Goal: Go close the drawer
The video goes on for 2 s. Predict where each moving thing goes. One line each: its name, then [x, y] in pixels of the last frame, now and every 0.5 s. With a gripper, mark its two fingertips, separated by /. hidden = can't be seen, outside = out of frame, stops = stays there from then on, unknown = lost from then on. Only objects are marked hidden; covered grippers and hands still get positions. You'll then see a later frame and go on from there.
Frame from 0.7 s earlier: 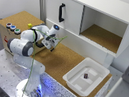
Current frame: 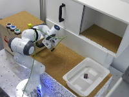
wooden drawer with black handle: [35, 43] [35, 43] [34, 42] [32, 41] [31, 40]
gripper: [50, 45]/[47, 41] [49, 43]/[48, 42] [48, 43]/[47, 42] [46, 41]/[45, 40] [43, 39]/[42, 38]

